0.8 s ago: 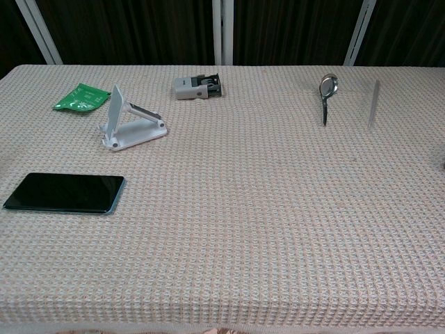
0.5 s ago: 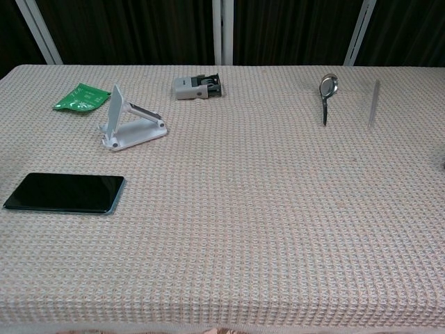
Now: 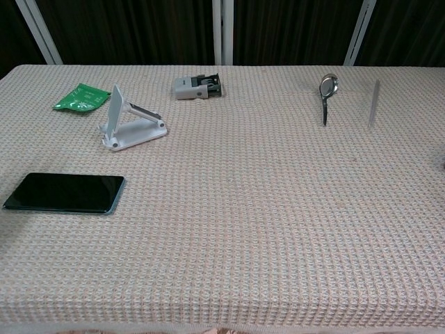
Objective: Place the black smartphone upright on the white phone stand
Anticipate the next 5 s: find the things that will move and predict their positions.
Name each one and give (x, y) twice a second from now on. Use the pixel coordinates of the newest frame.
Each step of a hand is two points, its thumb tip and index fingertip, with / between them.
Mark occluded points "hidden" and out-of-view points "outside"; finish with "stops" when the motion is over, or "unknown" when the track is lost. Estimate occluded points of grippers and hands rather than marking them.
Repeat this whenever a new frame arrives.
black smartphone: (67, 193) (67, 193) (67, 193) (67, 193) (66, 194) (66, 188) (64, 164) (45, 116) (55, 82) (86, 78) (110, 82)
left robot hand: outside (53, 216)/(93, 134) (78, 219)/(113, 156) (85, 220)/(116, 170) (84, 219)/(110, 176) (83, 212)/(106, 169) (80, 182)/(96, 136) (59, 121)/(58, 77) (69, 78)/(57, 41) (101, 71)/(86, 38) (123, 74)/(108, 45)

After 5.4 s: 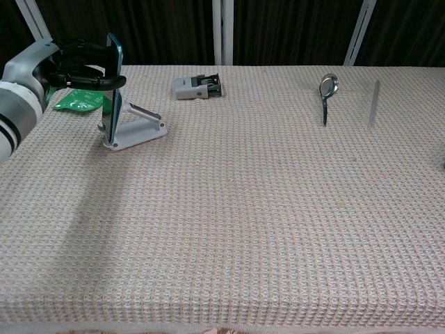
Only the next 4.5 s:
left robot hand: (125, 80)/(113, 51) (121, 83)/(110, 56) (121, 84)/(110, 56) (121, 84)/(110, 56) (123, 87)/(114, 58) (127, 89)/(119, 60) (126, 86)/(111, 50) (103, 87)/(80, 30) (67, 93)/(39, 9) outside

